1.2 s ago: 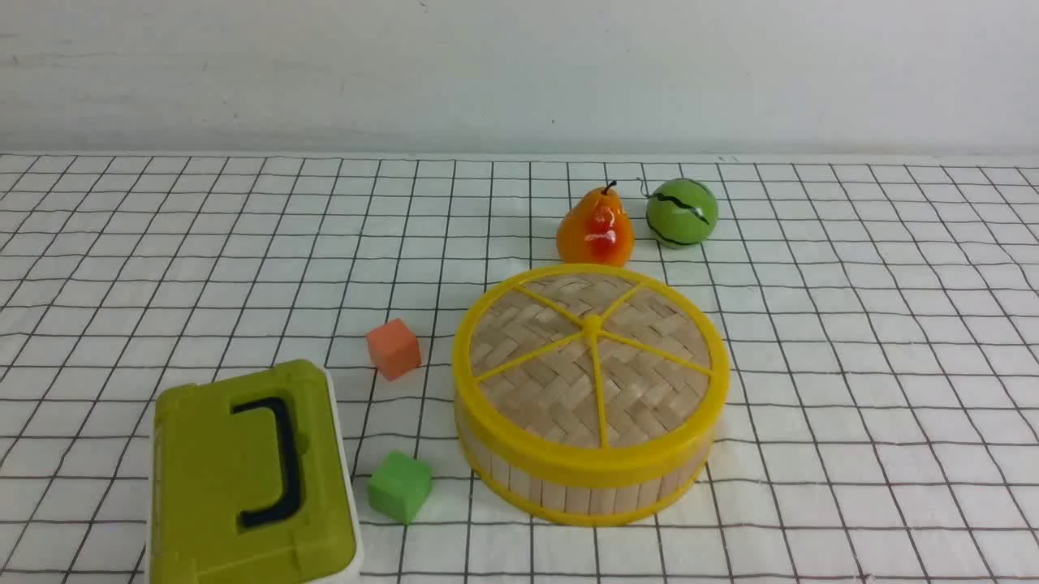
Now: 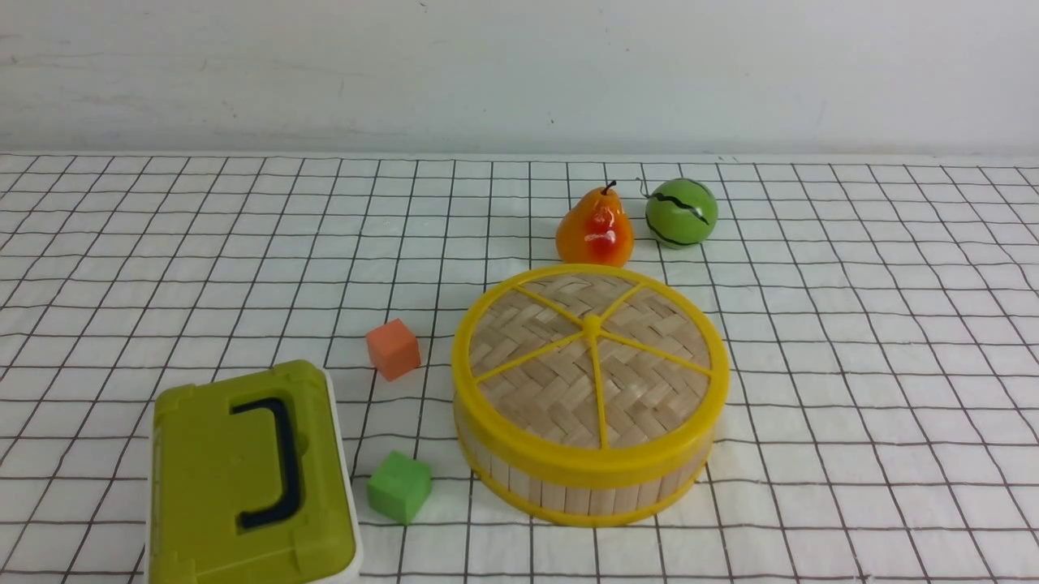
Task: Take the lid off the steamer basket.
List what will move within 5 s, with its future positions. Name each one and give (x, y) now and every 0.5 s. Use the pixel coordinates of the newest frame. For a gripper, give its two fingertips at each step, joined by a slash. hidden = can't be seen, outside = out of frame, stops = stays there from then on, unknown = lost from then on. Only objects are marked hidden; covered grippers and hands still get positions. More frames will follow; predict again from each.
yellow-rimmed woven steamer lid: (591, 370) (591, 370) (591, 370) (591, 370) (591, 370) (591, 370) (591, 370) (591, 370) (741, 299) (904, 339) (877, 395)
robot's right gripper: outside outside outside outside (948, 343)/(949, 343) (673, 289)/(681, 282) (551, 301)/(590, 277) (563, 317)/(575, 311) (673, 186)/(688, 179) (905, 285)/(921, 284) (854, 348)/(869, 347)

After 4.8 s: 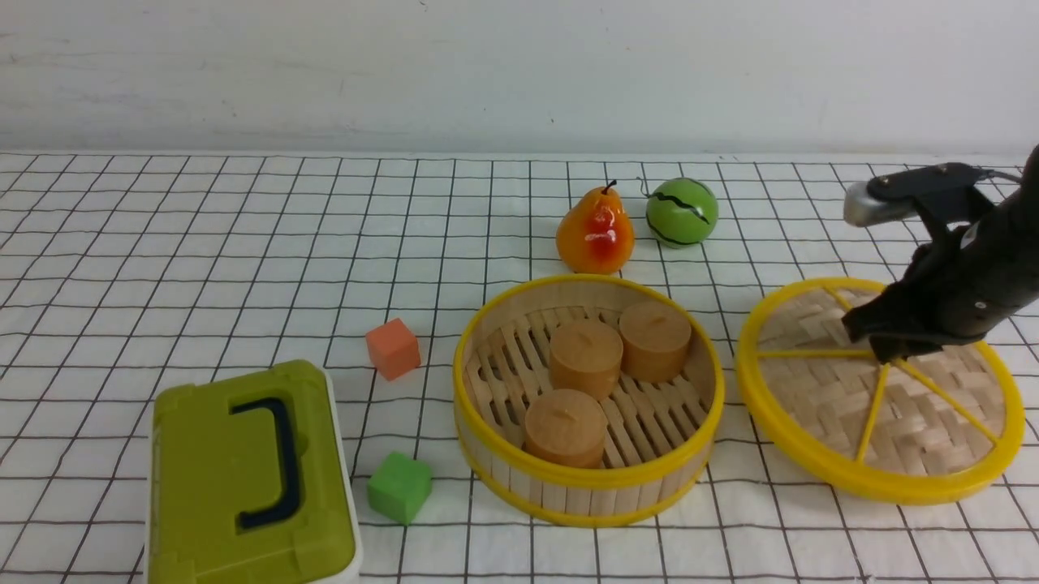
yellow-rimmed woven steamer lid: (880, 389) (872, 403) (864, 417) stops
robot's right gripper: (870, 327)/(885, 325) (846, 362)/(866, 361) (950, 209)/(983, 208) outside outside outside outside outside stops

